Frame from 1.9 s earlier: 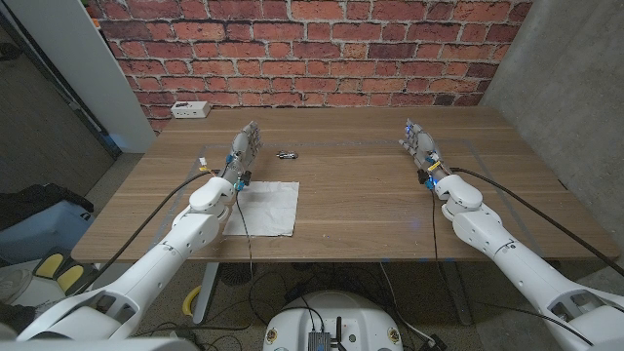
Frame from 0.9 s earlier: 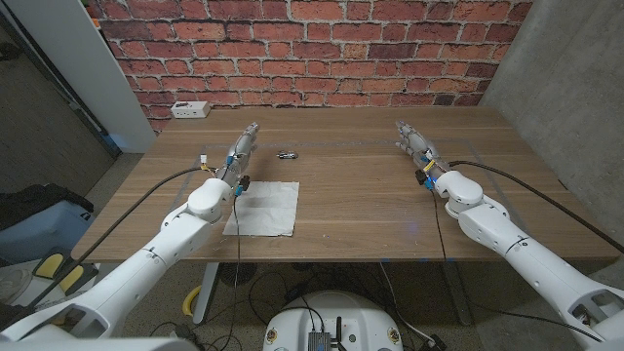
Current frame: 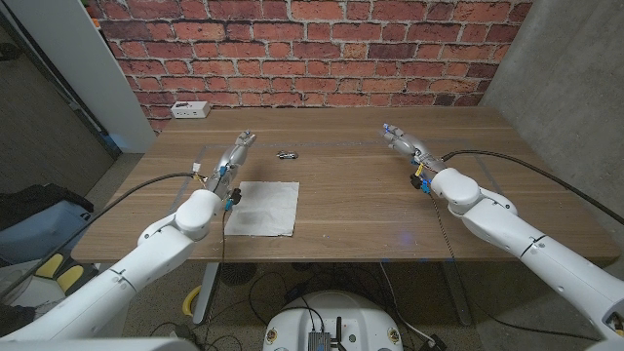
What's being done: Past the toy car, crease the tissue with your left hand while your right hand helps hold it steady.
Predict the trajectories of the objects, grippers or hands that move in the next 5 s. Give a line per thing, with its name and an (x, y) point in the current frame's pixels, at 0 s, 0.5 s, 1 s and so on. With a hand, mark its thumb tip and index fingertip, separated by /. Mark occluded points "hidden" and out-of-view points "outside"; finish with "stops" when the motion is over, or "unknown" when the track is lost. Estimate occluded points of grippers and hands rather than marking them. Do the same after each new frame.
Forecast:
left robot hand: (247, 149)/(254, 135) (254, 143)/(245, 138) (254, 152)/(243, 142) (254, 160)/(241, 147) (252, 167)/(239, 151) (248, 174)/(236, 155) (245, 179)/(233, 159) (243, 184)/(234, 162) (239, 192)/(233, 168) (236, 200)/(232, 175) (233, 205)/(231, 184)
right robot hand: (388, 145)/(383, 127) (377, 142)/(378, 131) (368, 149)/(369, 136) (358, 155)/(360, 141) (348, 162)/(350, 146) (337, 169)/(340, 151) (327, 176)/(329, 157) (318, 184)/(319, 164) (312, 192)/(312, 173) (306, 200)/(305, 181) (299, 205)/(298, 189)

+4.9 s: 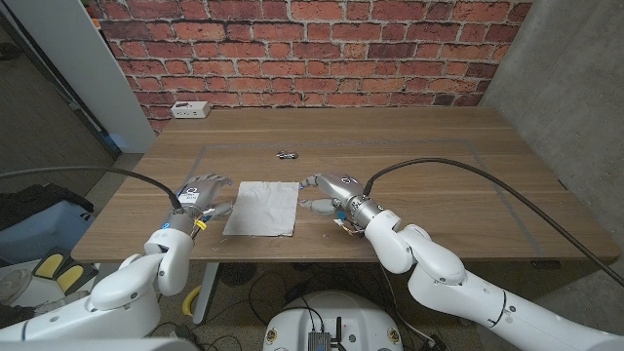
white tissue: (264, 208) (264, 208) (264, 208) (264, 208) (265, 207) (266, 206) (266, 206) (271, 202) (275, 200) stops
left robot hand: (234, 204)/(232, 182) (231, 209)/(229, 191) (229, 218)/(229, 200) (227, 226)/(231, 210) (228, 229)/(233, 213) (230, 230)/(234, 216) (231, 230)/(236, 217) (236, 226)/(240, 214) (243, 225)/(246, 212) stops
right robot hand: (299, 203)/(299, 186) (295, 213)/(293, 198) (293, 221)/(288, 205) (292, 228)/(285, 211) (290, 230)/(283, 214) (289, 232)/(281, 217) (288, 233)/(280, 218) (290, 232)/(281, 216) (292, 232)/(282, 213) (297, 228)/(289, 215) (304, 222)/(300, 218)

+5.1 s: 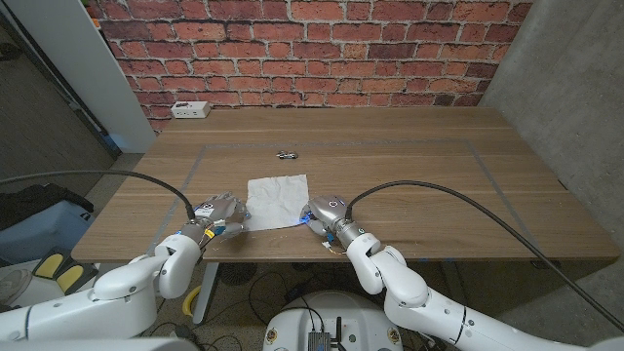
left robot hand: (246, 228)/(249, 214) (249, 229)/(251, 207) (252, 229)/(253, 208) (263, 229)/(262, 204) (270, 228)/(267, 202) (272, 226)/(271, 201) (265, 221)/(266, 210) (262, 213)/(261, 208) (258, 208)/(257, 203) (253, 205)/(253, 199) (253, 199)/(252, 193)
right robot hand: (305, 220)/(302, 218) (307, 220)/(303, 217) (309, 210)/(305, 208) (311, 203)/(309, 201) (311, 197)/(309, 195) (309, 193)/(307, 190) (312, 191)/(310, 188) (317, 193)/(315, 190) (319, 192)/(317, 189) (316, 188)/(314, 184) (313, 183)/(311, 180)

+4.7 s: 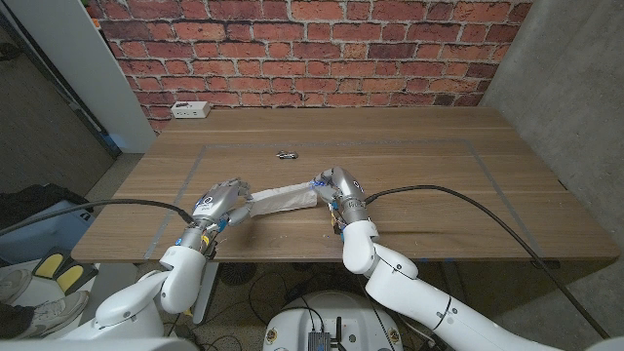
white tissue: (284, 199) (284, 194) (284, 188) (285, 184) (286, 180) (285, 177) (285, 175) (283, 175) stops
left robot hand: (252, 204)/(251, 198) (253, 196)/(253, 190) (255, 188)/(255, 183) (257, 181)/(257, 176) (258, 179)/(257, 174) (258, 177)/(257, 171) (257, 175)/(257, 169) (257, 173)/(256, 168) (256, 172)/(254, 168) stops
right robot hand: (314, 186)/(312, 182) (313, 181)/(311, 178) (311, 176)/(309, 173) (310, 172)/(308, 169) (312, 172)/(309, 167) (311, 170)/(310, 158) (309, 168)/(311, 147) (309, 162)/(312, 146) (308, 156)/(313, 145) (303, 161)/(306, 153) (295, 171)/(293, 168)

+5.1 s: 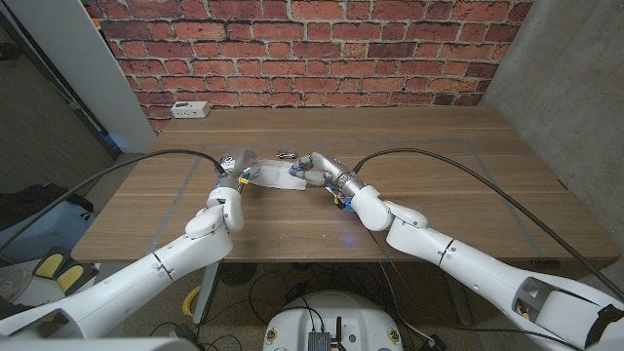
left robot hand: (258, 168)/(256, 163) (261, 157)/(254, 142) (264, 153)/(255, 130) (266, 154)/(257, 127) (267, 161)/(259, 137) (267, 168)/(261, 148) (267, 176)/(264, 158) (266, 185)/(268, 167) (267, 188)/(269, 171) stops
right robot hand: (293, 174)/(291, 171) (291, 178)/(288, 172) (289, 179)/(285, 171) stops

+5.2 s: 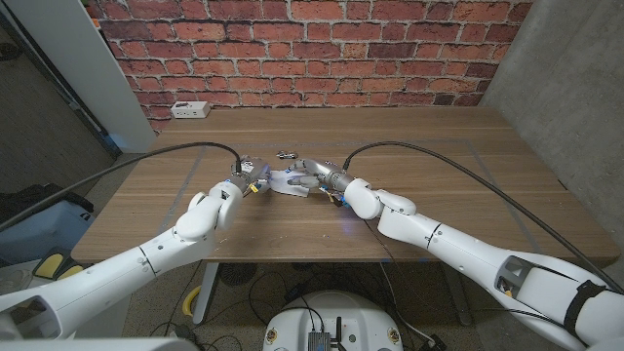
white tissue: (284, 180) (285, 179) (286, 178) (286, 178) (286, 178) (286, 178) (287, 177) (290, 177) (294, 177) (298, 177) (301, 178)
left robot hand: (269, 183)/(270, 175) (272, 187)/(273, 175) (272, 190)/(273, 174) (269, 192)/(269, 172) (267, 191)/(268, 172) (265, 190)/(267, 172) (267, 185)/(269, 168) (274, 176)/(277, 157) (281, 166)/(285, 147) (290, 166)/(296, 145) (297, 171)/(308, 152)
right robot hand: (288, 181)/(287, 171) (289, 183)/(287, 175) (290, 185)/(288, 177) (290, 185)/(288, 177) (290, 185)/(288, 177) (290, 184)/(288, 177) (290, 185)/(288, 178) (291, 187)/(289, 180) (292, 190)/(290, 183) stops

